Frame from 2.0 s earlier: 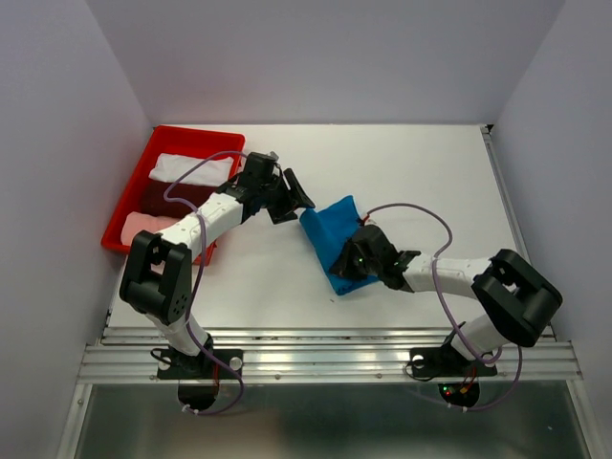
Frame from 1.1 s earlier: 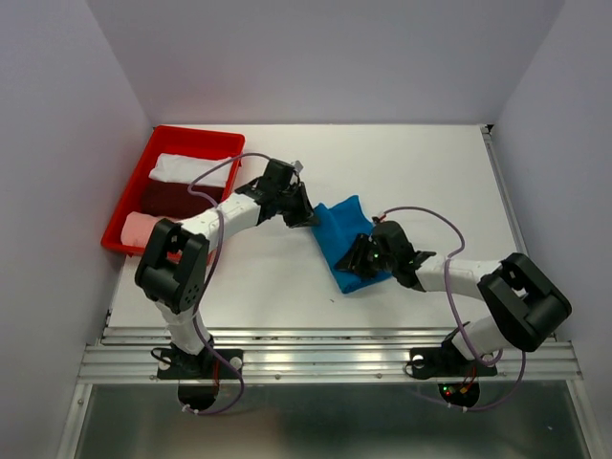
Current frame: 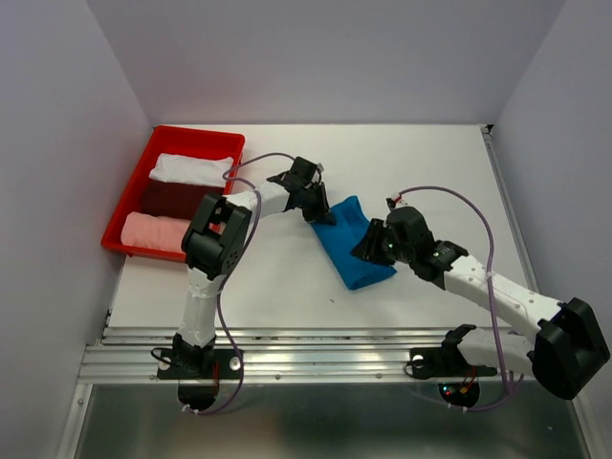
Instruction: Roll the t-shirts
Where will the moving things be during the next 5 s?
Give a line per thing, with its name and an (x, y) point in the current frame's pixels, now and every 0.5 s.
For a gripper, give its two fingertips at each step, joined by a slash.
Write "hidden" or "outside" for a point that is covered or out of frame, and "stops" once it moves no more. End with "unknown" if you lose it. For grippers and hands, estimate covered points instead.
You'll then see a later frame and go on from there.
blue t-shirt: (352, 244) (351, 244) (352, 245) (352, 246) (351, 245) (351, 245) (349, 245) (333, 246) stops
robot's left gripper: (335, 222)/(335, 222) (335, 221)/(335, 221) (330, 217)/(330, 217) (326, 217)/(326, 217) (304, 173)/(304, 173) (292, 198)/(292, 198) (287, 212)/(294, 209) (285, 232)/(308, 224) (300, 245)/(322, 236) (303, 245)/(322, 236) (312, 236)/(314, 236)
robot's right gripper: (350, 253)/(357, 255) (360, 270)/(362, 271) (358, 256)/(360, 256) (361, 266)/(364, 267) (339, 261)/(364, 254) (348, 280)/(369, 266) (355, 273)/(356, 272) (337, 271)/(339, 270) (334, 273)/(337, 272) (334, 271)/(337, 270) (332, 273)/(348, 266)

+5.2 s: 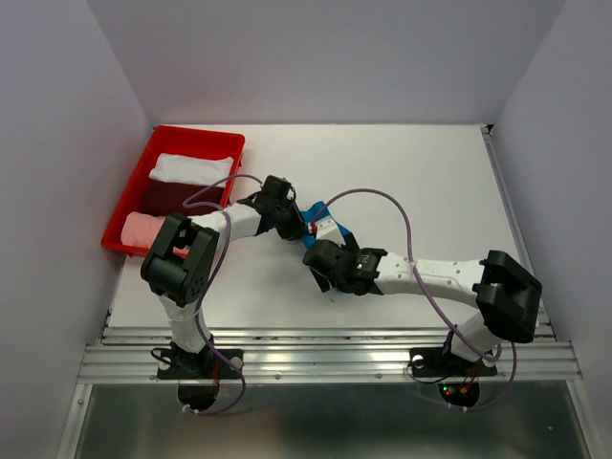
robot's left gripper: (310, 235)/(312, 234) (308, 237)/(310, 235) (308, 237)/(310, 235) (300, 237)/(312, 230) (290, 226)/(302, 220) (302, 222)/(303, 222) (318, 216)/(318, 216) (320, 223)/(320, 223) stops
robot's right gripper: (326, 274)/(350, 261) (330, 282)/(348, 268) (339, 275)/(343, 273) (331, 278)/(335, 276) (331, 278)/(335, 278) (333, 279)/(336, 279) (336, 279)/(339, 280) (338, 279)/(341, 280) (351, 268)/(372, 269) (350, 256)/(352, 256) (354, 278)/(354, 278)

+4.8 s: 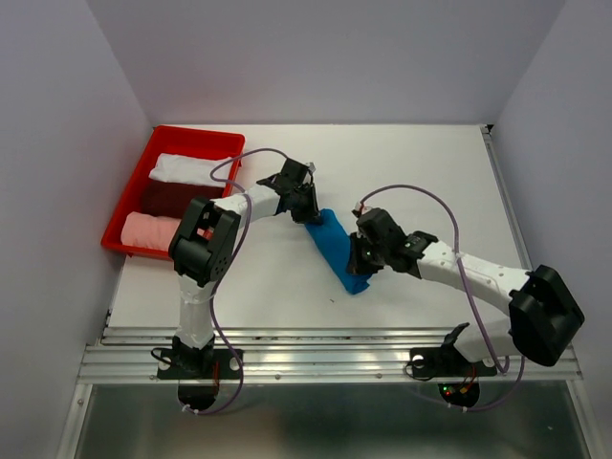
robot's left gripper: (321, 222)/(321, 222) (315, 222)/(315, 222) (312, 222)/(312, 222) (301, 233)/(301, 233) (306, 235)/(306, 235) (322, 240)/(322, 240) (324, 235)/(324, 235) (338, 255)/(338, 255) (310, 230)/(310, 230) (302, 238)/(302, 238) (293, 235)/(293, 235)
robot's right gripper: (347, 269)/(347, 269) (354, 277)/(354, 277) (357, 277)/(357, 277) (365, 274)/(365, 274) (353, 260)/(353, 260) (344, 264)/(344, 264) (354, 259)/(354, 259) (367, 276)/(367, 276) (371, 267)/(371, 267) (372, 270)/(372, 270) (370, 256)/(370, 256)

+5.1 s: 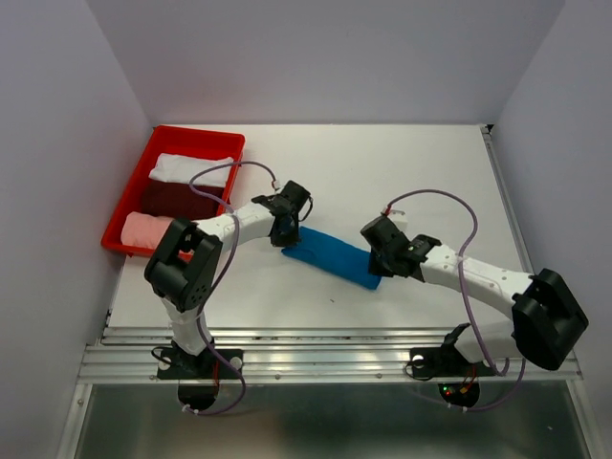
robot's left gripper: (290, 246)/(290, 246) (287, 248)/(287, 248) (264, 200)/(265, 199) (234, 182)/(248, 178) (236, 197)/(260, 191) (241, 177)/(266, 172) (230, 157)/(256, 152) (203, 157)/(224, 149) (208, 162)/(227, 155) (206, 168)/(225, 161) (205, 160)/(224, 153)
robot's right gripper: (373, 268)/(373, 268) (377, 265)/(377, 265) (378, 241)/(378, 241) (371, 242)/(381, 242) (372, 249)/(391, 252) (366, 252)/(387, 257) (360, 249)/(383, 254) (356, 239)/(378, 244) stops

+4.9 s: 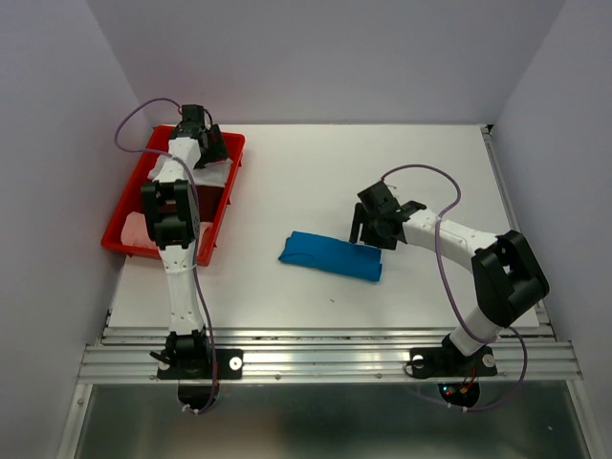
red plastic tray: (175, 192) (175, 192) (175, 192) (183, 193) (201, 196) (210, 197) stops
white rolled t-shirt: (189, 172) (189, 172) (189, 172) (196, 173) (211, 174) (220, 174) stops
maroon rolled t-shirt: (182, 200) (182, 200) (182, 200) (190, 201) (208, 204) (217, 204) stops
pink rolled t-shirt: (164, 233) (164, 233) (164, 233) (175, 234) (199, 236) (208, 238) stops
robot's left gripper: (204, 166)/(224, 159) (204, 147)/(225, 138) (211, 165)/(237, 158) (222, 199)/(244, 195) (253, 197)/(273, 196) (266, 190)/(288, 190) (267, 173)/(290, 172) (269, 176)/(292, 175) (271, 179)/(293, 178) (271, 179)/(293, 179) (289, 190)/(313, 191)
robot's right gripper: (354, 240)/(377, 244) (357, 235)/(380, 240) (356, 239)/(379, 246) (355, 239)/(378, 245) (356, 239)/(379, 245) (369, 245)/(391, 254) (367, 264)/(385, 278) (365, 261)/(382, 276) (353, 271)/(369, 288) (362, 276)/(366, 280) (376, 262)/(377, 263)

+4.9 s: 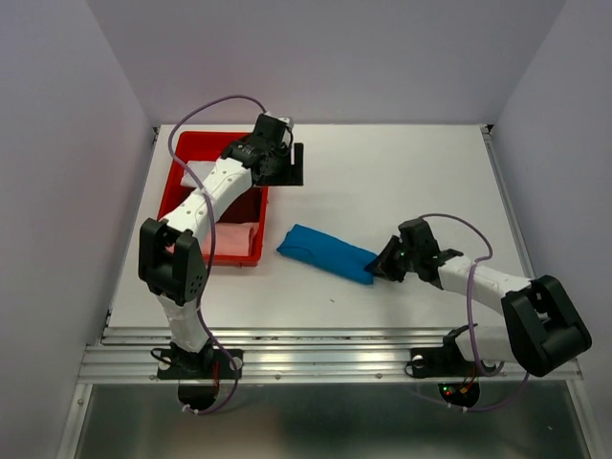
blue t-shirt: (328, 253) (345, 249) (356, 246) (356, 246) (357, 246) (357, 244) (357, 244) (357, 245) (355, 232) (332, 194) (279, 154)
robot's left gripper: (279, 184)/(303, 184) (305, 202)/(329, 204) (301, 235)/(322, 235) (312, 247)/(329, 245) (314, 247)/(330, 244) (303, 239)/(322, 237) (314, 242)/(328, 239) (322, 242)/(322, 242) (321, 227)/(321, 227) (298, 182)/(298, 182) (234, 137)/(234, 137)
robot's right gripper: (367, 269)/(369, 270) (392, 258)/(395, 259) (398, 257)/(400, 258) (399, 257)/(401, 258) (399, 257)/(401, 258) (398, 257)/(401, 258) (398, 256)/(400, 257) (398, 256)/(400, 257) (392, 251)/(394, 252) (368, 214)/(370, 215) (315, 163)/(317, 163)

